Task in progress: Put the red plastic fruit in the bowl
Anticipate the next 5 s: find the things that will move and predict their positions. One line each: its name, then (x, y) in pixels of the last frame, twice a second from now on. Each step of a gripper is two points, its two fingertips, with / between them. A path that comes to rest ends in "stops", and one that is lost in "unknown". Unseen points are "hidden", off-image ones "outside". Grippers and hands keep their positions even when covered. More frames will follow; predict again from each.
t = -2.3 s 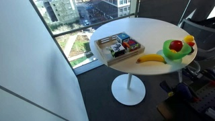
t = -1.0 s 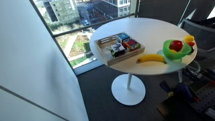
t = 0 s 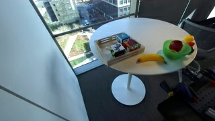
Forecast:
gripper: outside outside outside/(210, 10) outside/(208, 11) outside/(207, 13) outside/(197, 19) (210, 26)/(192, 26) (206, 33)/(189, 33) (203, 37)/(188, 37) (202, 40)/(187, 40) (200, 42)/(186, 42)

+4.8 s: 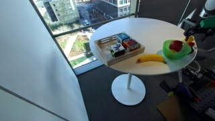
small red plastic fruit: (190, 44) (190, 44) (190, 44) (190, 44) (191, 42) (191, 40) (191, 36) (190, 34) (188, 33) (186, 35) (185, 39)
gripper: (201, 41)/(186, 41) (199, 43)/(185, 43) (198, 44)/(184, 44) (196, 45)/(184, 45) (193, 45)/(186, 45) (193, 42)/(186, 42) (193, 37)/(186, 37) (193, 32)/(185, 33) (191, 31)/(183, 32) (188, 35)/(180, 37) (186, 40)/(179, 43)

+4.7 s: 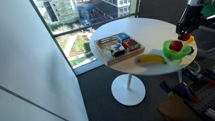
small red plastic fruit: (186, 37) (184, 41) (182, 43) (181, 49) (181, 53) stops
gripper: (187, 37)/(180, 39) (185, 42)/(178, 44) (182, 43)/(175, 46) (181, 45)/(174, 47) (184, 43)/(172, 47) (185, 40)/(173, 44) (189, 32)/(177, 36) (194, 20)/(181, 24) (200, 16)/(186, 20) (205, 15)/(191, 19) (204, 13)/(191, 17)

